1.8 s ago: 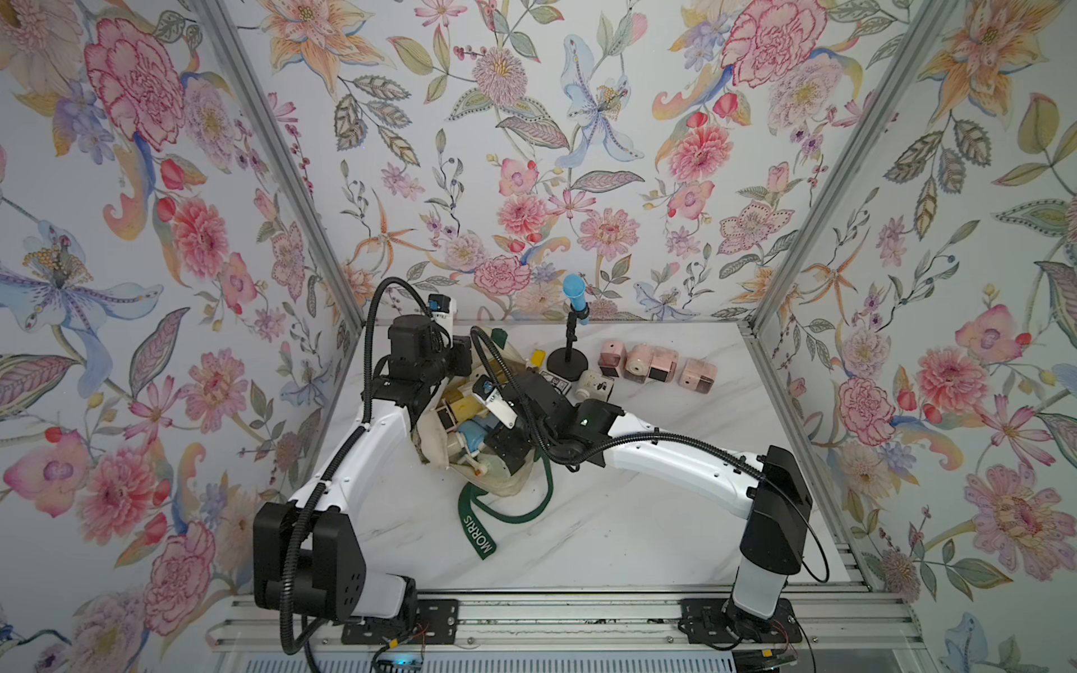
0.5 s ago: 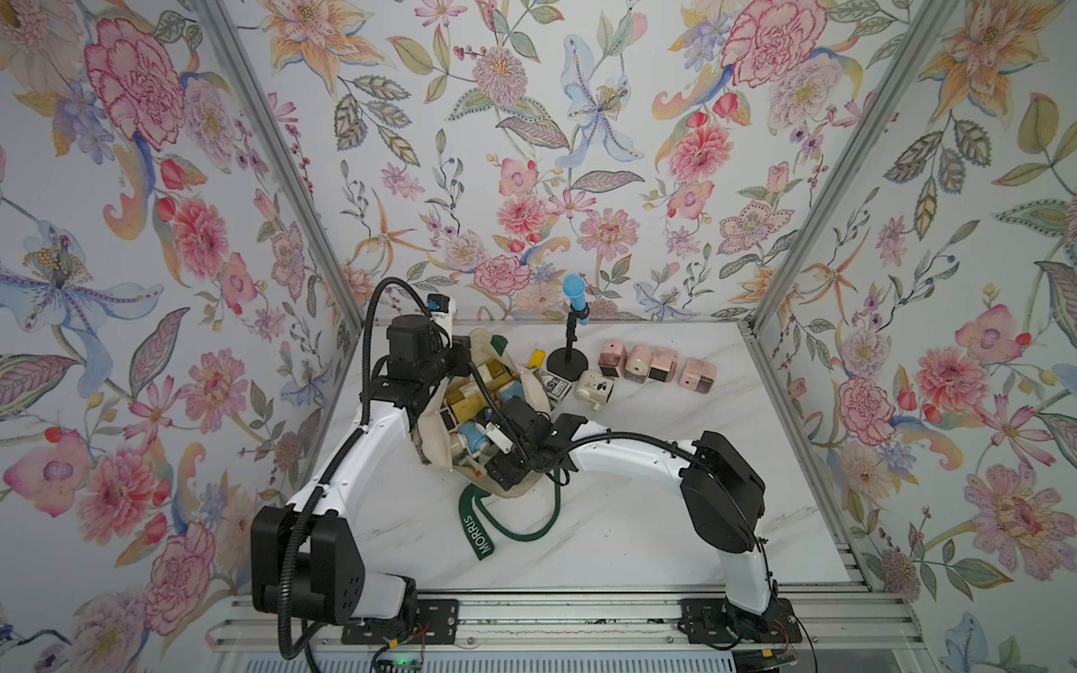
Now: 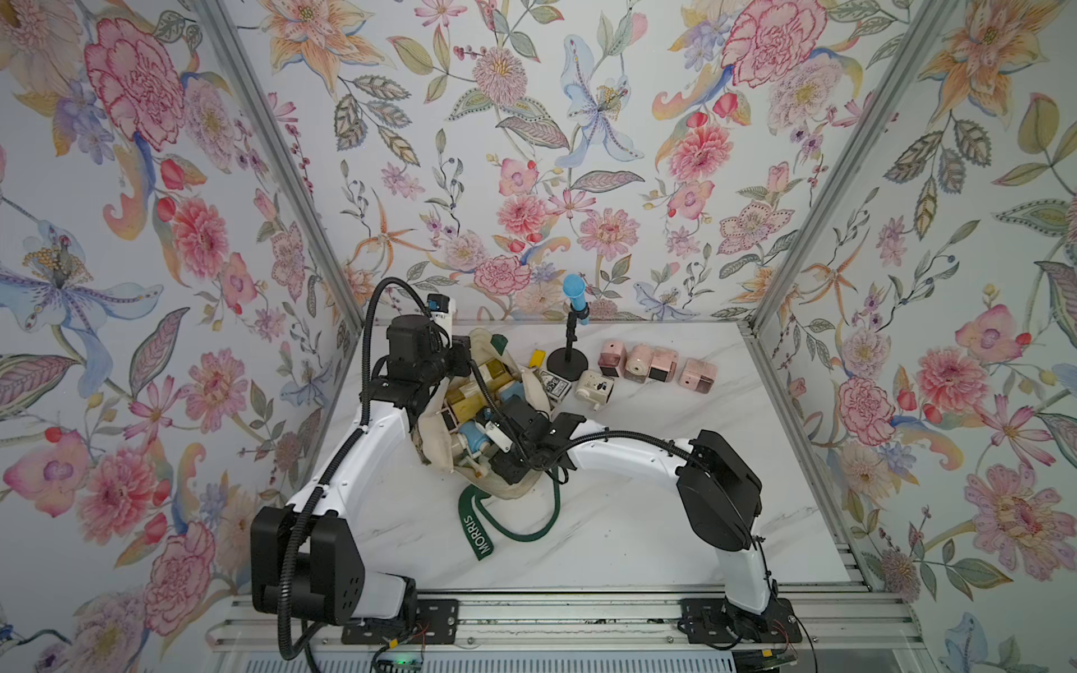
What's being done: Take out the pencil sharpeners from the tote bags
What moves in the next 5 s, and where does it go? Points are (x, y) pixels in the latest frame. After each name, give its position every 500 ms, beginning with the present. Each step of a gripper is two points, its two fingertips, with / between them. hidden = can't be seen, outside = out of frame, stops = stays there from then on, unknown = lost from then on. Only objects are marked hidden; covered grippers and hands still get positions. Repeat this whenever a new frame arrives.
green pencil sharpener: (490, 454) (493, 456) (510, 449) (583, 402) (695, 368) (735, 368) hidden hidden (729, 394) stops
robot's right gripper: (494, 470)/(511, 451) (498, 472)/(513, 451) (509, 468)/(524, 445) (572, 408)/(593, 395) (686, 370)/(708, 379) (736, 373)/(757, 388) (739, 382)/(760, 394) (719, 384)/(744, 396) (711, 368)/(743, 383) (631, 350)/(667, 356) (551, 400)/(581, 387)

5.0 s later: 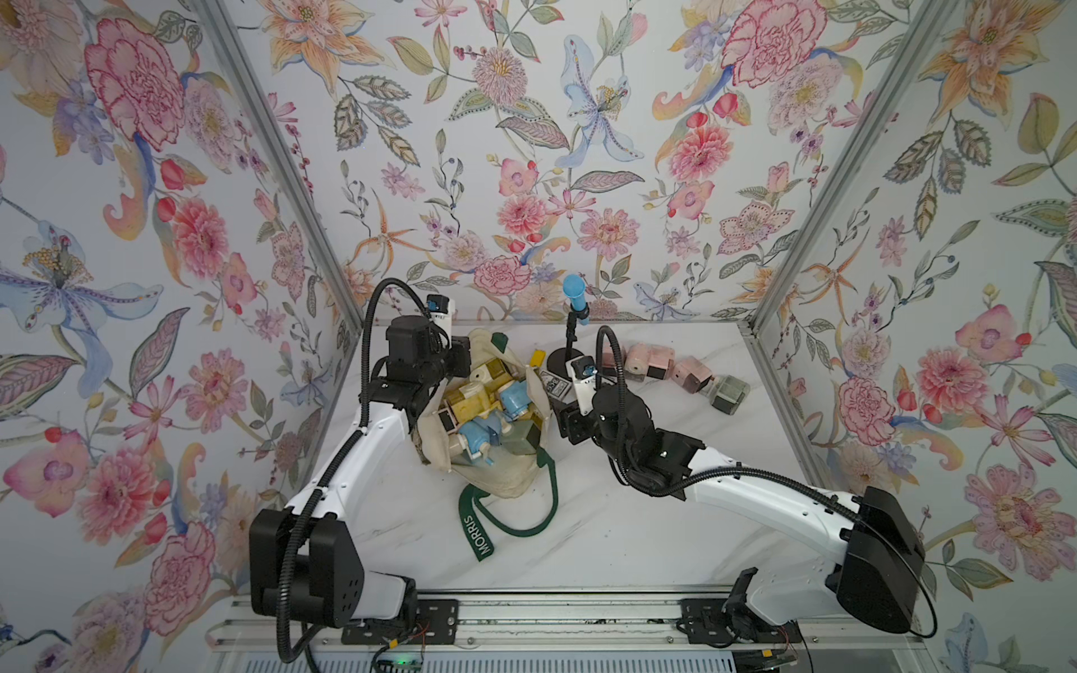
green pencil sharpener: (520, 436) hidden hidden hidden hidden hidden (501, 444) (506, 443) (525, 431) (583, 396) (592, 406)
robot's right gripper: (551, 400)/(581, 387) (500, 450)/(523, 424) (482, 443)/(508, 413) (500, 440)/(529, 408) (505, 447)/(532, 417) (502, 455)/(524, 430) (503, 459)/(521, 439) (503, 465)/(518, 445) (516, 457)/(531, 436) (585, 396)/(605, 387) (584, 418)/(605, 413)

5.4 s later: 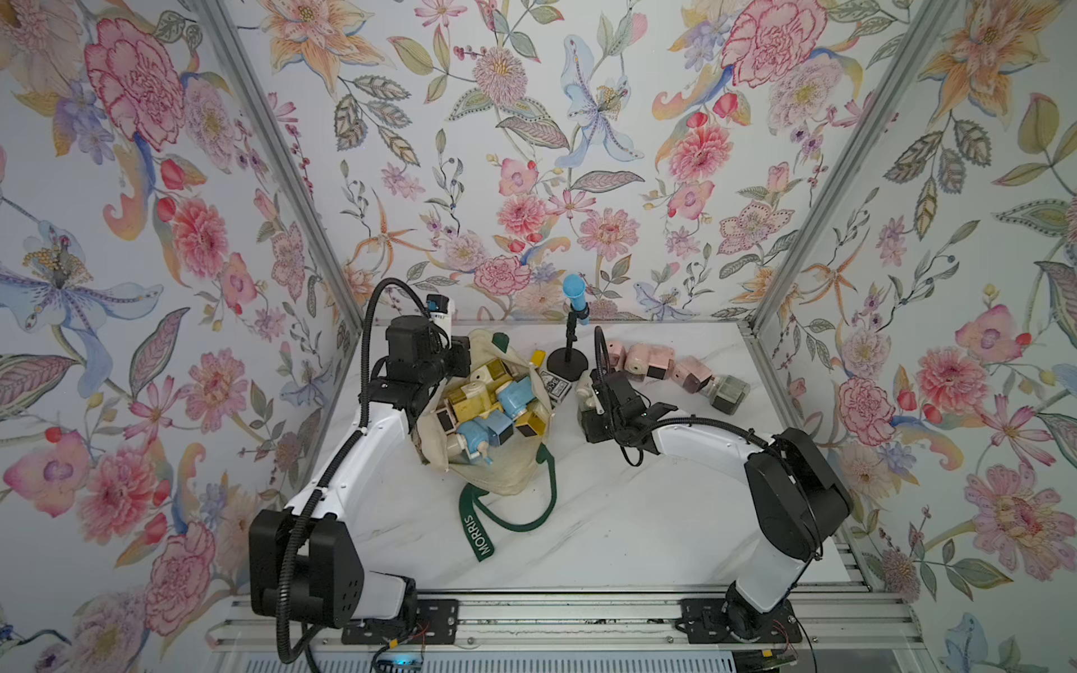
robot's right gripper: (583, 423)/(605, 418) (574, 427)/(606, 418) (562, 410)/(596, 393) (502, 453)/(527, 419) (471, 431)/(500, 405) (462, 416)/(495, 399) (459, 411)/(487, 397) (451, 404)/(479, 391) (443, 407)/(469, 393) (455, 421)/(475, 403) (445, 431)/(463, 413)

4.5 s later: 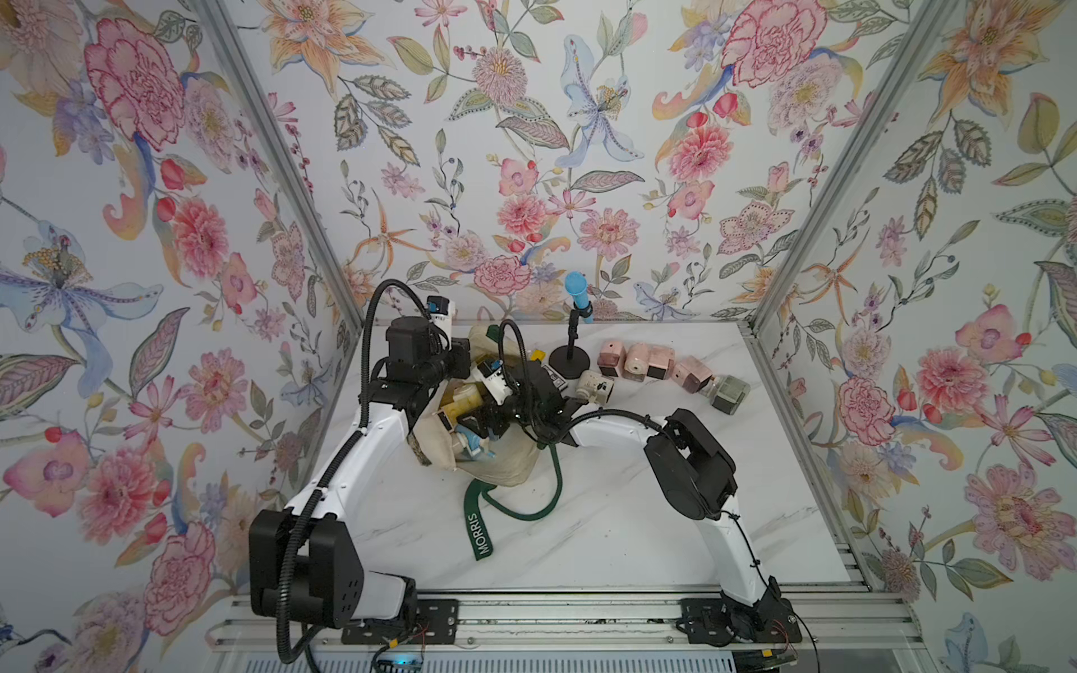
yellow pencil sharpener: (461, 404) (460, 405) (474, 411) (501, 415) (569, 408) (630, 402) (625, 409) (619, 416) hidden hidden (618, 414)
robot's right gripper: (455, 421)/(475, 403) (445, 431)/(463, 413) (458, 427)/(471, 416) (480, 425)/(494, 413) (575, 389)/(593, 383) (617, 408)/(635, 408) (603, 411)/(624, 410) (599, 403)/(630, 402) (554, 405)/(585, 390) (529, 386)/(546, 376) (520, 417)/(521, 416)

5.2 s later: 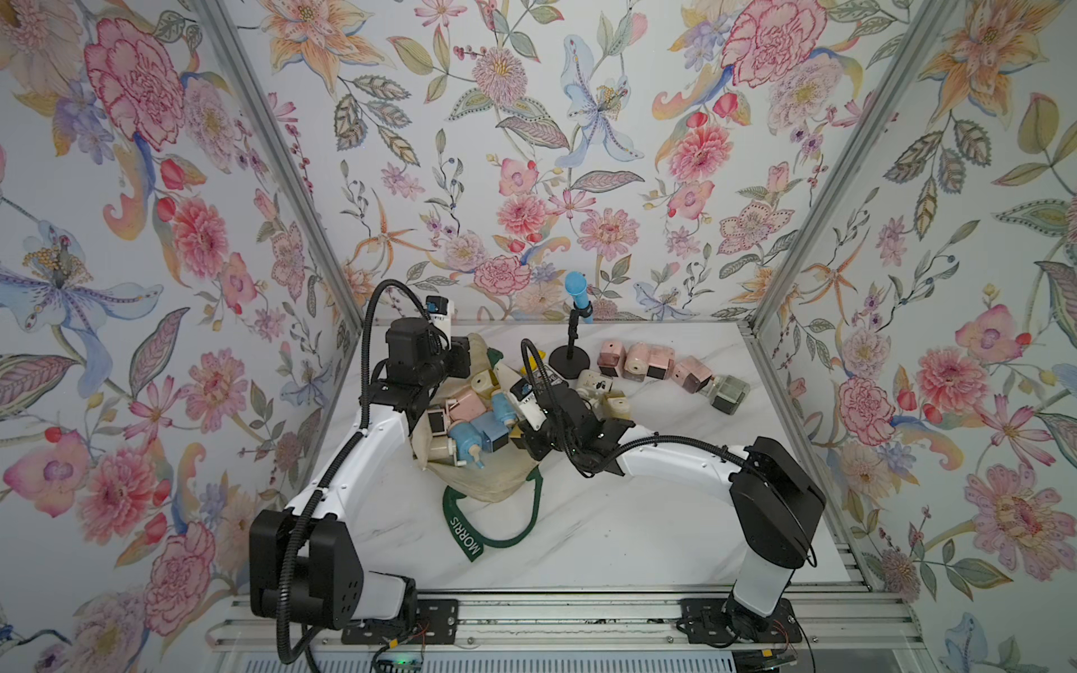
robot's left gripper: (466, 340)/(468, 340) (467, 350)/(468, 350) (474, 362)/(475, 362) stops
robot's right gripper: (518, 427)/(520, 426) (509, 434)/(531, 409) (475, 485)/(495, 457) (446, 464)/(466, 437) (443, 463)/(462, 439) (481, 439)/(502, 424) (462, 449)/(484, 433) stops

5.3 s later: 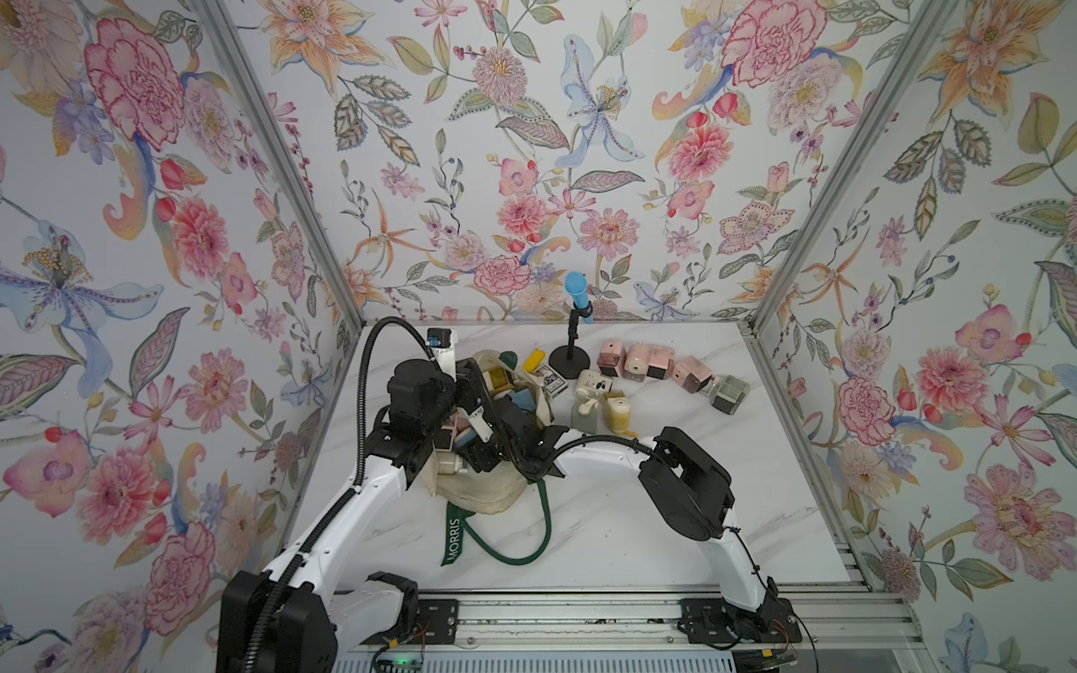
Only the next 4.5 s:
blue pencil sharpener: (468, 442) (468, 442) (469, 445) (469, 448) (478, 456) (493, 469) (500, 486) (538, 480) (631, 421) (656, 421)
robot's right gripper: (460, 452)/(481, 434) (460, 453)/(483, 431) (465, 455)/(485, 436) (455, 455)/(478, 433) (467, 463)/(483, 446) (481, 474)/(495, 455) (491, 495)/(502, 473) (529, 491)/(538, 466) (613, 416)/(636, 409) (646, 415)/(669, 415)

